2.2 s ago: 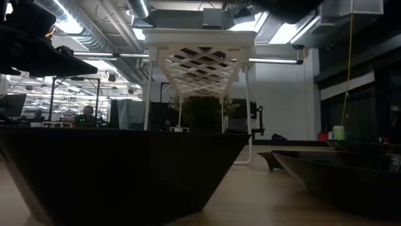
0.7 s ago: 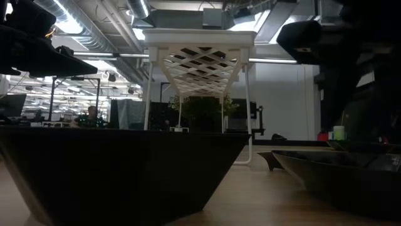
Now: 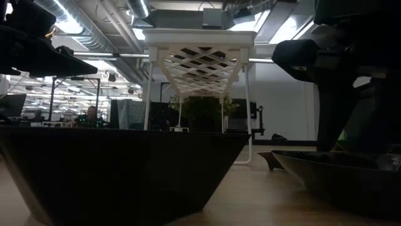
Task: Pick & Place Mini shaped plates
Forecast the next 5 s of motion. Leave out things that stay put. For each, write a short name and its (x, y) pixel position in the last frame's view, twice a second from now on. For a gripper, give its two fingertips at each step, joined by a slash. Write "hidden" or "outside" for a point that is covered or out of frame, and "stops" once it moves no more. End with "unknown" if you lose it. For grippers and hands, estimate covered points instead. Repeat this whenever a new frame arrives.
black angular plate: (302, 161) (300, 161) (313, 151) (289, 98) (265, 44) (239, 4) (212, 15) (210, 26) (209, 32) (207, 39) (205, 47)
robot's right gripper: (334, 157)/(312, 146) (318, 160)/(316, 159) (329, 136)/(328, 135) (334, 44)/(332, 44) outside outside (217, 14)/(216, 13) (220, 23)/(219, 22) (221, 24)/(219, 22) (220, 24)/(217, 22) (221, 28)/(213, 21)

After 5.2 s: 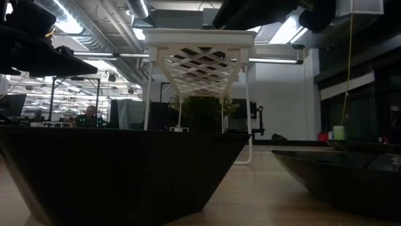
black teardrop plate: (362, 181) (362, 181) (362, 181) (362, 181) (362, 181) (362, 181) (362, 181) (359, 181) (353, 182) (348, 183) (328, 137)
robot's right gripper: (222, 25)/(214, 18) (264, 4)/(251, 4) (303, 9)/(287, 16) outside/(362, 8) outside outside outside/(394, 115) outside/(389, 132) outside/(389, 178) outside (382, 86)/(380, 86)

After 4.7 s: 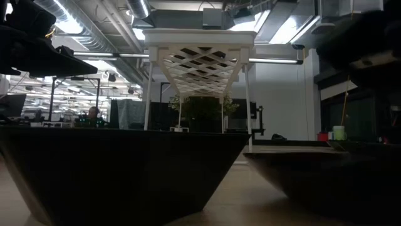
black teardrop plate: (346, 183) (316, 107) (287, 30) (220, 12) hidden hidden (241, 6) (235, 15) (217, 29) (212, 48) (212, 50)
robot's right gripper: outside (370, 50)/(368, 50) outside outside outside outside outside (247, 15)/(246, 15) (223, 31)/(223, 31) (213, 45)/(211, 44) (213, 47)/(212, 46)

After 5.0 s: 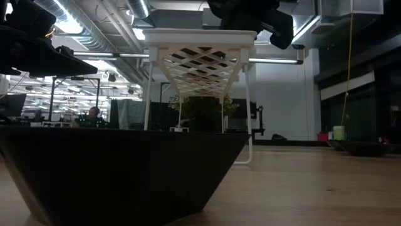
robot's right gripper: (213, 47)/(212, 46) (219, 51)/(208, 43) (223, 39)/(210, 34) (253, 3)/(229, 1) outside outside outside outside/(366, 13) outside/(399, 40) (400, 78)/(388, 91) outside/(400, 121)

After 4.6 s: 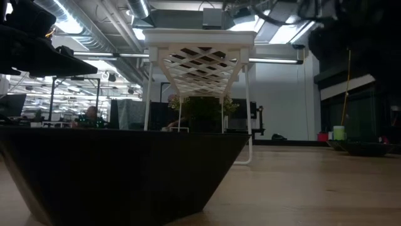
black oval plate: (367, 149) (367, 149) (367, 149) (367, 149) (366, 149) (363, 147) (340, 124) (305, 90) (271, 59) (243, 43) (219, 34)
robot's right gripper: outside outside/(400, 124) (380, 126)/(377, 126) (378, 141)/(375, 134) (383, 152)/(381, 146) (379, 148)/(379, 148) (348, 119)/(348, 119) (308, 84)/(308, 84) (273, 55)/(273, 55) (252, 41)/(252, 41) (229, 35)/(229, 35)

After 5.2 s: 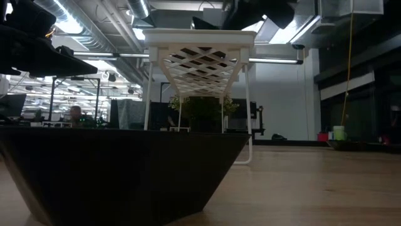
black oval plate: (209, 30) (201, 35) (201, 46) (200, 52) stops
robot's right gripper: (220, 33)/(220, 33) (209, 39)/(209, 39) (208, 46)/(208, 44) (209, 48)/(209, 44) (214, 26)/(214, 27) (271, 50)/(269, 50) (314, 57)/(312, 57) (387, 66)/(384, 73) outside outside outside

